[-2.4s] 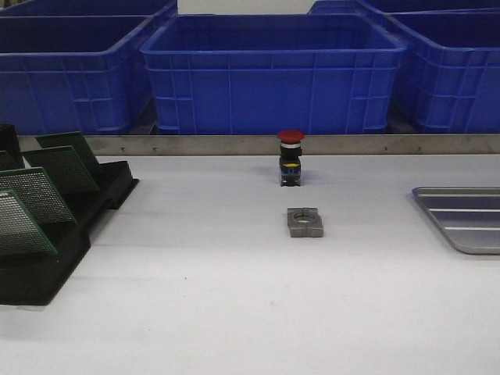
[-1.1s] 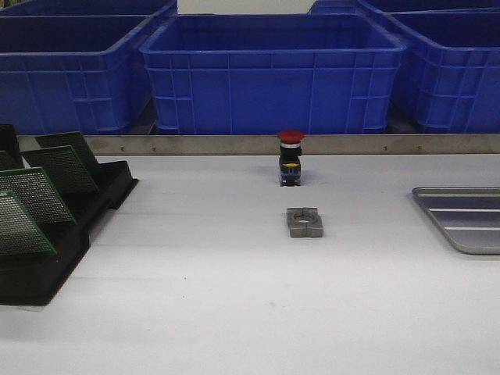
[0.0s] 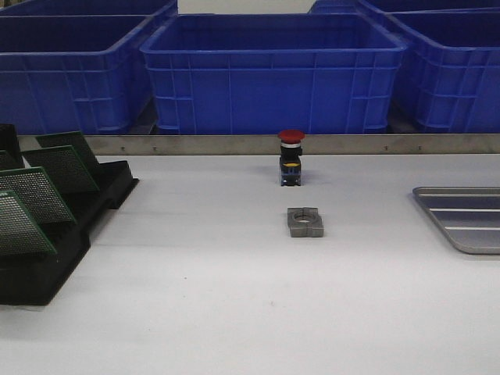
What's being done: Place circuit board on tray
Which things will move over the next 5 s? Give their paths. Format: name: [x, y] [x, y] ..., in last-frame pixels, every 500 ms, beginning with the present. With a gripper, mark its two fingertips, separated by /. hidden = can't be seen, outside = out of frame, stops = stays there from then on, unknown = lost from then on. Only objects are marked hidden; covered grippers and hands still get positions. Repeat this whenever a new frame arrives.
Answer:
green perforated circuit board: hidden hidden hidden hidden [6, 63] [115, 132] [216, 210] [222, 217] stops
left gripper: outside outside outside outside outside [102, 104]/[105, 96] [207, 183]/[209, 174] [216, 191]/[216, 181] stops
right gripper: outside outside outside outside outside outside outside outside outside [422, 154]/[420, 135] [299, 211]/[306, 186]

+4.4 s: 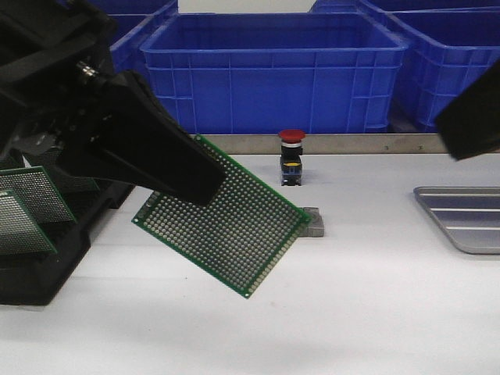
green perforated circuit board: [222, 217] [222, 217] [221, 218] [238, 216] [346, 197] [454, 178] [488, 182] [473, 201] [464, 213] stops
left gripper: [216, 191]/[216, 181] [216, 191]/[216, 181] [215, 191]/[216, 182] [214, 192]/[215, 181] [218, 192]/[214, 171] [223, 192]/[213, 160] [215, 190]/[205, 155] [200, 188]/[193, 154] [129, 165]/[119, 143] [33, 152]/[12, 149] [30, 192]/[9, 191]
right gripper: [447, 142]/[442, 125] [324, 200]/[329, 176] [227, 248]/[239, 222] [237, 254]/[242, 243] outside outside outside outside [480, 137]/[486, 129] outside outside

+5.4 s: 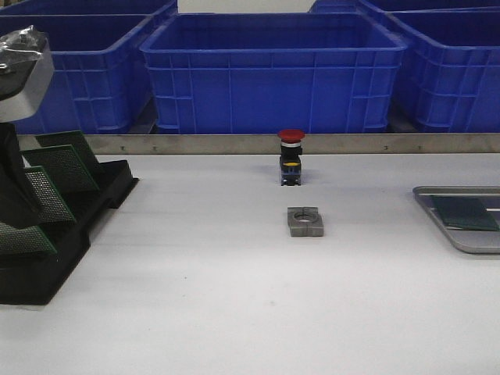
green perforated circuit board: [11, 223] [15, 172] [117, 166] [165, 163] [193, 156] [228, 148] [347, 135] [471, 159] [472, 220] stops
left gripper: [33, 220]/[23, 216] [29, 155]/[29, 149] [137, 136]/[139, 128] [187, 125]/[189, 117] [215, 112]/[217, 104] [231, 102]/[229, 92] [234, 78]/[227, 64] [228, 51]/[218, 37] [230, 47]/[220, 33] [180, 27]/[173, 13] outside
right gripper: outside outside [389, 98]/[389, 83] [331, 125]/[333, 110] [257, 159]/[263, 144] [248, 168]/[252, 159] [356, 155]/[358, 148] [472, 162]/[475, 155] [471, 190]/[480, 184] [495, 138]/[498, 133] outside

